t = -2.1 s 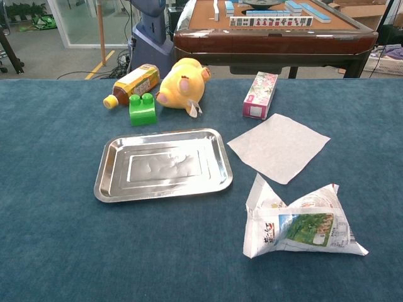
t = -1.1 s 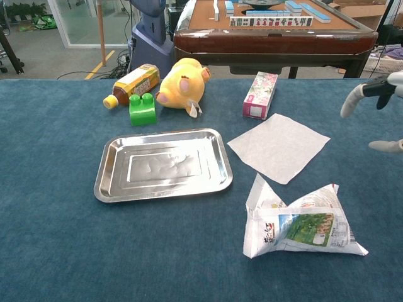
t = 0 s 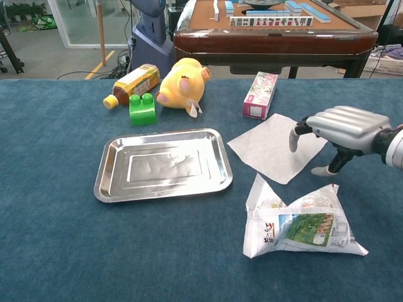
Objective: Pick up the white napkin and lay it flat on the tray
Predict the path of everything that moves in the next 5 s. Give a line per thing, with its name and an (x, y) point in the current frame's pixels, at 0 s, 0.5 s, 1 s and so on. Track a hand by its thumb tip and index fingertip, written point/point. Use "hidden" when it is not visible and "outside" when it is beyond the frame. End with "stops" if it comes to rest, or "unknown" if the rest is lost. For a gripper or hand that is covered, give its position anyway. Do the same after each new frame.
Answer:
white napkin: (279, 146) (279, 146) (279, 146) (278, 145) (276, 142) (271, 135) (269, 128) (259, 122) (211, 121) (159, 141) (154, 148)
five-fingered robot hand: (312, 171)/(293, 151) (306, 172)/(288, 152) (302, 172)/(284, 152) (298, 171)/(281, 152) (293, 167)/(278, 149) (286, 155)/(277, 146) (280, 139)/(276, 134) (266, 124)/(265, 120) (214, 116)/(213, 112) (164, 137)/(163, 132) (161, 152)/(161, 147)

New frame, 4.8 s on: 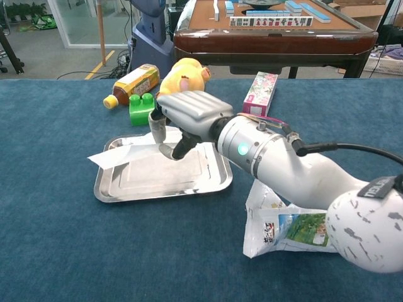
white napkin: (154, 145) (156, 153) (163, 156) (157, 160) (155, 161) (154, 160) (154, 160) (154, 160) (154, 160) (156, 160) (159, 161)
five-fingered robot hand: (160, 147)/(160, 142) (163, 159)/(163, 154) (173, 160)/(173, 156) (168, 173)/(162, 156) (181, 149)/(168, 134) (193, 117)/(176, 114) (184, 117)/(168, 120) (180, 124)/(165, 127) (184, 129)/(170, 134) (186, 136)/(174, 142) (196, 140)/(184, 146)

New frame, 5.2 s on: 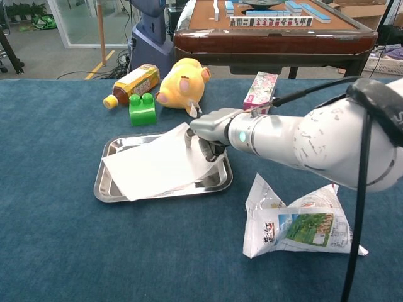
five-fingered robot hand: (201, 142)/(188, 147) (208, 142)/(192, 145) (165, 148)/(146, 154) (158, 169)/(140, 176) (165, 177)/(146, 185) (159, 183)/(141, 190) (155, 176)/(137, 183) (171, 156)/(154, 163) (196, 141)/(180, 146) (208, 143)/(193, 148) (216, 140)/(200, 145)

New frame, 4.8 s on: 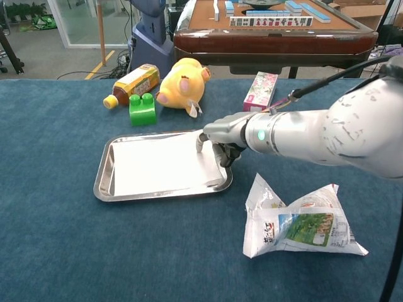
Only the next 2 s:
five-fingered robot hand: (215, 147)/(199, 152) (219, 131)/(201, 135) (261, 105)/(237, 102) (320, 79)/(290, 67) outside

